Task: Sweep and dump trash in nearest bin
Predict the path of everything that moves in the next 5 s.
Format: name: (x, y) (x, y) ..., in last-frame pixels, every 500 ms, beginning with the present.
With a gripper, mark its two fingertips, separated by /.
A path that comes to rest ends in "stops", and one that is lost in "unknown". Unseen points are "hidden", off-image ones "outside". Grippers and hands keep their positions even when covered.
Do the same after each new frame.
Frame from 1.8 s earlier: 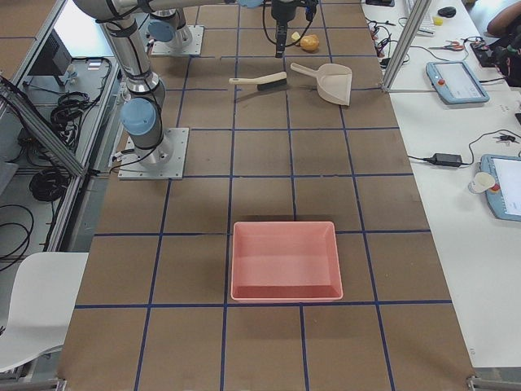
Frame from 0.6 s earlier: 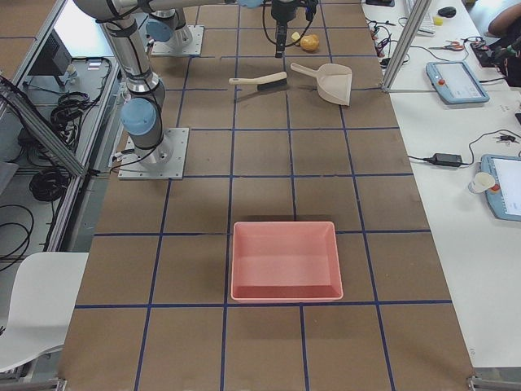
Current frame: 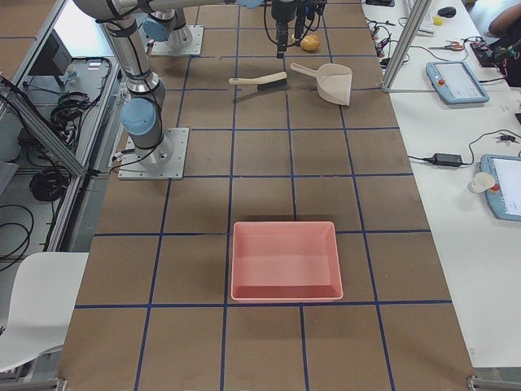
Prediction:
beige dustpan: (331, 82) (331, 82) (331, 82) (331, 82) (331, 84) (335, 78) (343, 62) (345, 46) (337, 29) (323, 18) (307, 12)
robot's left gripper: (300, 37)/(297, 48) (301, 54)/(297, 65) (300, 62)/(295, 73) (299, 65)/(295, 75) (299, 70)/(297, 74) (303, 64)/(301, 68) (312, 50)/(311, 54) (315, 30)/(314, 33) (309, 6)/(307, 10) outside outside
robot's right gripper: (279, 40)/(280, 57) (279, 40)/(281, 57) (279, 40)/(281, 57) (275, 41)/(276, 58) (256, 46)/(260, 62) (245, 57)/(251, 72) (239, 70)/(246, 84) (238, 74)/(245, 86) (236, 78)/(243, 89) (236, 81)/(241, 88) (238, 83)/(240, 87)

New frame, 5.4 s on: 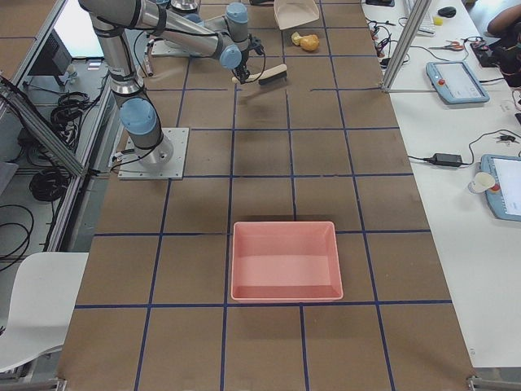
hand brush with black bristles: (265, 76) (275, 70) (284, 65) (290, 59) (294, 52) (293, 45) (294, 41) (298, 43) (299, 39) (298, 33) (297, 28)
beige dustpan: (295, 10) (292, 10) (292, 11) (296, 16) (299, 19) stops
orange-brown food lump: (309, 43) (309, 43) (309, 43) (309, 43) (309, 43) (309, 43) (309, 43) (309, 41) (306, 35) (300, 26) (296, 20)
small bread piece: (312, 38) (312, 38) (312, 38) (312, 38) (312, 38) (312, 38) (312, 38) (312, 37) (311, 32) (309, 24) (308, 18)
robot's right gripper: (240, 80)/(243, 84) (248, 72)/(250, 76) (256, 60)/(256, 64) (268, 46)/(266, 50) (273, 39)/(270, 41) (273, 31)/(271, 34) (270, 29)/(268, 32) (274, 34)/(272, 37) (277, 34)/(277, 37) (277, 36)/(280, 39) (278, 32)/(281, 35)

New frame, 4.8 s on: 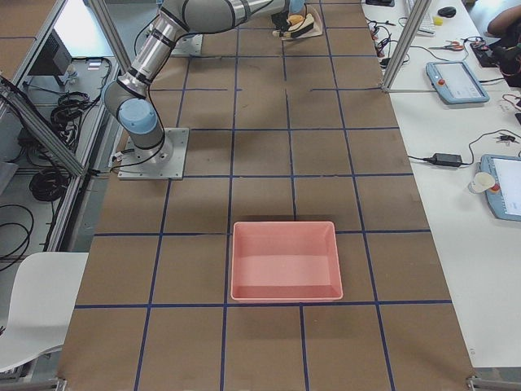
hand brush with black bristles: (297, 29) (298, 26) (300, 28) (303, 33) (301, 47) (299, 60) (292, 66) (282, 68) (273, 69) (268, 72) (268, 76)
beige dustpan: (300, 20) (300, 20) (300, 20) (301, 20) (302, 20) (304, 20) (305, 18) (305, 13) (306, 9) hidden hidden
orange-brown food lump: (296, 20) (296, 20) (296, 21) (296, 21) (296, 22) (296, 23) (297, 19) (298, 13) (299, 8) hidden hidden
yellow sponge piece: (287, 33) (287, 33) (288, 33) (289, 33) (290, 33) (291, 33) (293, 30) (295, 24) (297, 18) hidden hidden
small bread piece: (308, 19) (308, 18) (308, 17) (309, 18) (310, 18) (311, 18) (311, 15) (311, 10) (310, 5) hidden hidden
robot's right gripper: (278, 34)/(281, 37) (277, 30)/(281, 33) (278, 30)/(281, 33) (284, 32)/(286, 35) (295, 36)/(297, 39) (282, 51)/(282, 54) (259, 59)/(259, 62) (243, 60)/(242, 63) (237, 61)/(237, 64) (243, 63)/(244, 67) (240, 68)/(241, 72)

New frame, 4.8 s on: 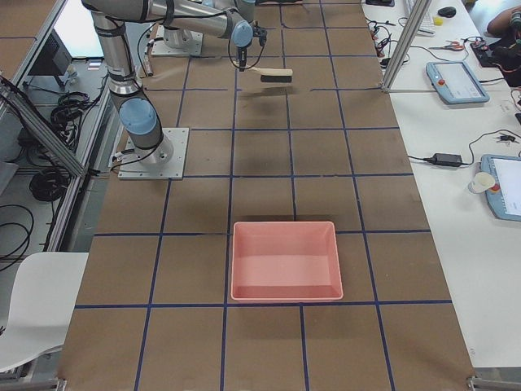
hand brush with black bristles: (269, 74) (266, 78) (264, 81) (262, 83) stops
robot's right gripper: (242, 67)/(242, 71) (239, 72)/(239, 76) (237, 76)/(237, 80) (236, 77)/(236, 81) (236, 76)/(236, 82) (236, 74)/(236, 85) (242, 67)/(242, 81) (255, 56)/(256, 70) (270, 50)/(271, 66) stops

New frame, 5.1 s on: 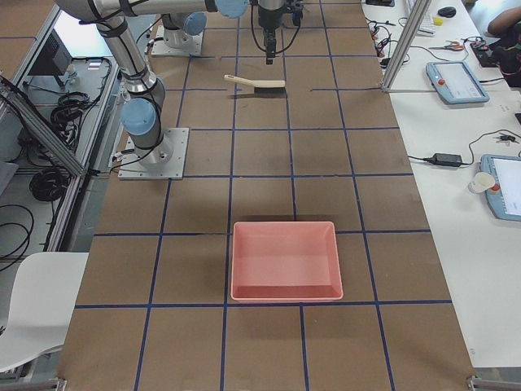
beige dustpan: hidden hidden hidden (329, 32) (330, 47) (332, 61) (332, 70) (332, 78) (329, 83) (324, 85) (321, 86)
robot's left gripper: outside outside outside (306, 3)/(303, 6) (304, 20)/(301, 23) (308, 35)/(306, 38) (310, 46)/(308, 51) (306, 57)/(305, 61) (302, 62)/(301, 67) (297, 65)/(296, 70) (293, 66)/(291, 70)

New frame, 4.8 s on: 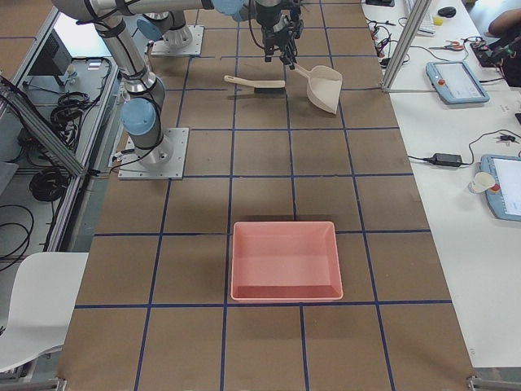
robot's left gripper: (294, 66)/(293, 70) (291, 65)/(290, 69) (291, 66)/(290, 71) (291, 67)/(289, 72) (292, 63)/(290, 72) (296, 47)/(293, 59) (290, 24)/(287, 34) outside/(278, 4) outside outside outside

